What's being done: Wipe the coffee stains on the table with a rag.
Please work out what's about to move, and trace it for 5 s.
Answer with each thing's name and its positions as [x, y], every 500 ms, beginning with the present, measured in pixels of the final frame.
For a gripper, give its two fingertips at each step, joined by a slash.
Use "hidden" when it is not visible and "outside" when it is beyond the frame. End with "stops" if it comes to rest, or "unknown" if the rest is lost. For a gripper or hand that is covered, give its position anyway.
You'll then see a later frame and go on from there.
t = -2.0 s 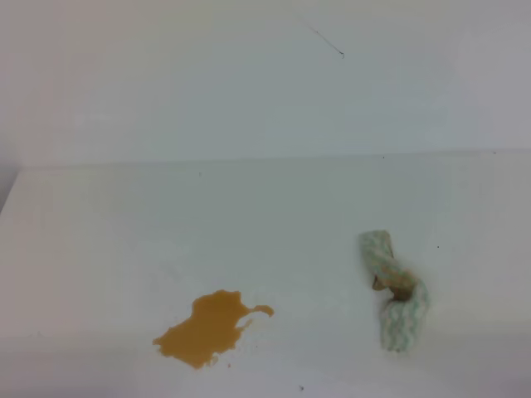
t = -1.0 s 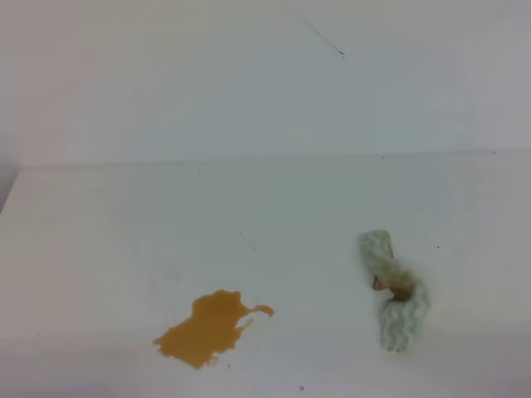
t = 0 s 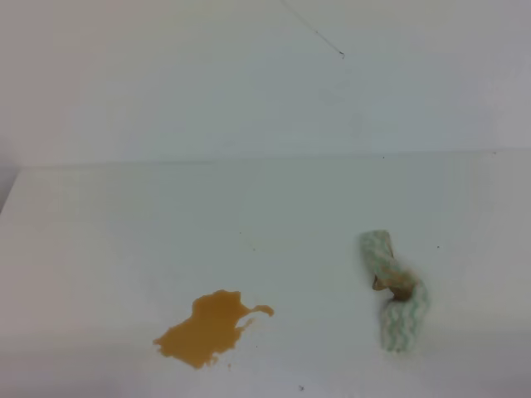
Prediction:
green and white patterned rag: [397, 291] [397, 291] [397, 291] [397, 291] [397, 291] [397, 291] [397, 291] [397, 291] [397, 291] [372, 300] [309, 322]
robot's right gripper: outside outside outside outside outside [522, 183]/[522, 183] [422, 221]/[444, 209] [394, 253]/[427, 232] [386, 265]/[413, 248] [361, 255]/[364, 253] [226, 276]/[228, 275]

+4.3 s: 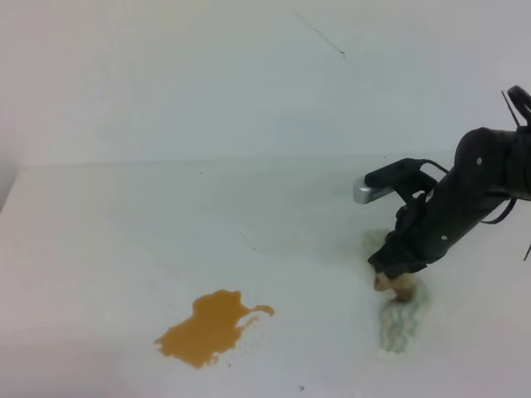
green and white patterned rag: [397, 291] [334, 313] [272, 335] [209, 357] [217, 349] [225, 341] [232, 333] [251, 324] [269, 316] [280, 309] [210, 350]
robot's right gripper: [383, 262]/[395, 255] [284, 256]/[285, 255] [184, 323]/[185, 322] [211, 339]/[211, 339] [233, 290]/[233, 289] [225, 267]/[226, 266] [213, 324]/[213, 323] [163, 359]/[163, 359] [225, 328]/[226, 328] [265, 285]/[265, 285] [173, 349]/[173, 348]

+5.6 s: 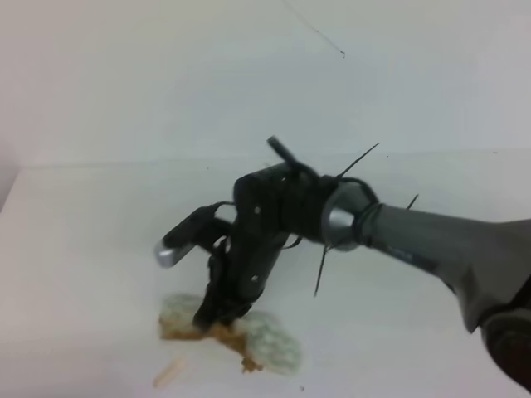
green and white patterned rag: [231, 333] [275, 187] [370, 221] [364, 263] [361, 268] [358, 274] stops
robot's right gripper: [215, 301]/[216, 301] [280, 174]/[280, 173] [360, 188]/[361, 188] [358, 221]/[364, 219] [328, 193]/[389, 173] [438, 121]/[452, 113] outside outside outside outside outside

